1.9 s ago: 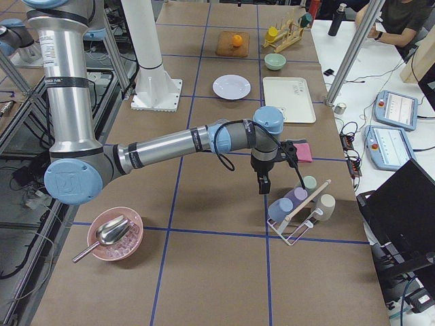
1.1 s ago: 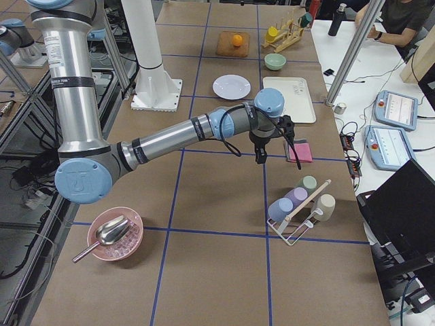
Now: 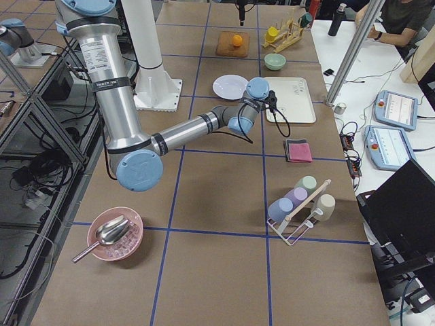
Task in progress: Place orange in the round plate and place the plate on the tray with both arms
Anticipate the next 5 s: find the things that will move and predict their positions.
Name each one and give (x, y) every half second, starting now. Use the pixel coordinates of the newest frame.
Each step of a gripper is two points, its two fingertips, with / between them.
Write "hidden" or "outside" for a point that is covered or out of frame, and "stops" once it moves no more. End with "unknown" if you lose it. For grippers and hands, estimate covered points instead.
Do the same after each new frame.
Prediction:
orange: (237, 41) (237, 41) (237, 41) (237, 41) (237, 41) (237, 41) (237, 49) (238, 57) (236, 65) (234, 76) (230, 87)
left gripper: (242, 26)/(242, 23) (243, 33)/(243, 29) (244, 40)/(244, 35) (241, 44)/(241, 38) (239, 45)/(239, 40) (237, 47)/(237, 41) (237, 55)/(237, 48) (238, 62)/(238, 56) (237, 70)/(237, 63) (236, 73)/(236, 67) (239, 70)/(239, 63)
right gripper: (256, 112)/(258, 111) (250, 107)/(253, 107) (245, 103)/(247, 103) (244, 102)/(247, 102) (244, 101)/(246, 102) (243, 100)/(245, 102) (239, 98)/(240, 101) (234, 97)/(236, 100) (230, 95)/(231, 100) (227, 94)/(227, 99) (226, 94)/(227, 98)

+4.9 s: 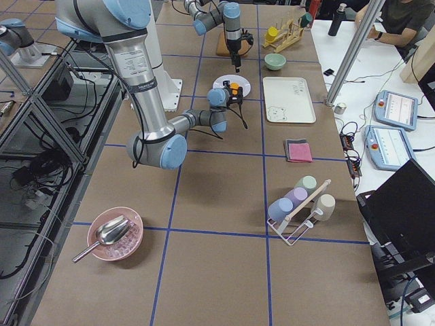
orange: (234, 88) (224, 85) (225, 84) (226, 83) (227, 81) (226, 77) (235, 73) (246, 67) (261, 70) (278, 81) (291, 91)
round white plate: (232, 87) (232, 87) (232, 87) (232, 85) (232, 83) (232, 80) (233, 78) (244, 71) (258, 73) (274, 82) (284, 92)
left gripper: (238, 72)/(238, 66) (240, 65)/(240, 59) (240, 63)/(240, 57) (241, 60)/(241, 54) (243, 56)/(243, 51) (245, 52)/(245, 46) (246, 44)/(246, 39) (247, 40)/(247, 35) (248, 38)/(248, 33) stops
right gripper: (226, 94)/(226, 98) (226, 94)/(227, 98) (226, 94)/(227, 98) (226, 93)/(227, 95) (226, 89)/(227, 92) (227, 85)/(228, 88) (228, 81)/(229, 84) (237, 75)/(238, 78) (249, 76)/(250, 78) (264, 83)/(264, 85) (274, 90)/(273, 92)

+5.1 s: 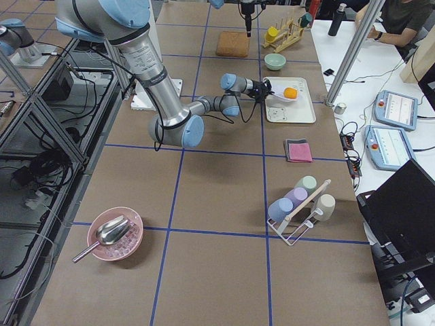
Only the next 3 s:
orange: (290, 93) (286, 95) (282, 96) (282, 96) (281, 96) hidden hidden
left gripper: (249, 37)/(249, 32) (249, 37)/(249, 32) (249, 36)/(249, 32) (248, 31)/(248, 27) (248, 28)/(248, 24) outside outside
right gripper: (273, 92)/(273, 94) (270, 92)/(269, 94) (267, 93)/(265, 96) (268, 110)/(267, 109) (270, 134)/(271, 129) (276, 167)/(280, 163) (279, 185)/(285, 181)

